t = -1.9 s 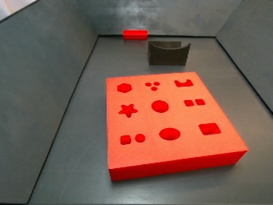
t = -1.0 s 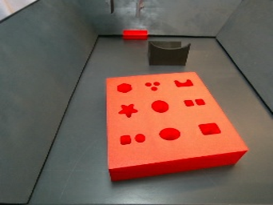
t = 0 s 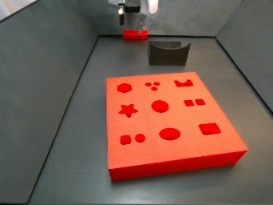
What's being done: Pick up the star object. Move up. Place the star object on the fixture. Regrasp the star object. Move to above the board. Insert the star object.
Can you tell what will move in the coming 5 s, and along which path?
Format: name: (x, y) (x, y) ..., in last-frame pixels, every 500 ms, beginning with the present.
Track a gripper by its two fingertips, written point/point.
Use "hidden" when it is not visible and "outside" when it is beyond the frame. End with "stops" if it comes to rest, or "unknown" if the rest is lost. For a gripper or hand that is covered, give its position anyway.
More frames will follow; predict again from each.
red star peg: (135, 35) (136, 36) (137, 36) (139, 37) (140, 39) (140, 39) (141, 40) (141, 40) (143, 39) (143, 26) (145, 11)
gripper: (140, 32)/(124, 26) (148, 34)/(135, 27) (150, 39)/(137, 32) (154, 43)/(141, 35) (151, 45)/(139, 37) (152, 47)/(142, 39) (149, 44)/(145, 41) (149, 44)/(145, 40) (151, 43)/(147, 39) (152, 31)/(147, 27) (154, 16)/(149, 13)

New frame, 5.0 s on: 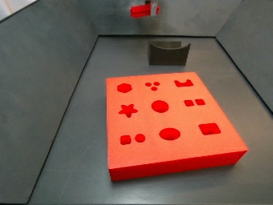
red star peg: (145, 11) (146, 5) (147, 0) (163, 3) (175, 6) (175, 3) (172, 0) (171, 8) (169, 26) (169, 40) (168, 44)
gripper: (154, 16)/(149, 13) outside outside (177, 4)/(165, 3) (185, 8)/(171, 9) (180, 5)/(167, 7) (178, 3)/(165, 3) (176, 11)/(164, 11) (173, 36)/(162, 36) (173, 51)/(163, 51) (180, 49)/(157, 48)

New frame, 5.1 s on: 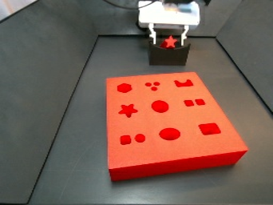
gripper: (181, 46)/(157, 45) (185, 28)/(159, 27) (190, 13)/(162, 11) (196, 3)/outside (194, 2)/outside (193, 1)/outside outside outside outside (185, 11)/(157, 10) (181, 29)/(156, 30)

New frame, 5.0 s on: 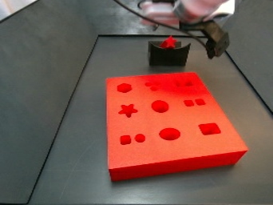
red star peg: (168, 45) (168, 45) (168, 45) (168, 32) hidden hidden hidden hidden hidden hidden hidden
gripper: (181, 29)/(156, 30) (180, 44)/(155, 45) (180, 46)/(156, 46) (174, 35)/(163, 35) (175, 15)/(163, 15) outside outside outside outside outside outside

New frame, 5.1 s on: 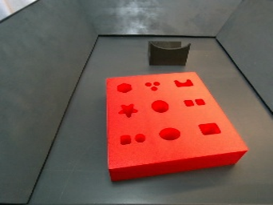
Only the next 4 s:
red star peg: hidden (138, 14) (133, 38) (131, 54) (130, 69) (128, 84) (127, 89) stops
gripper: outside outside (147, 32)/(126, 28) (145, 55)/(127, 49) (141, 75)/(124, 68) (140, 86)/(123, 79) (138, 90)/(121, 82) (138, 89)/(121, 82) (140, 88)/(122, 81)

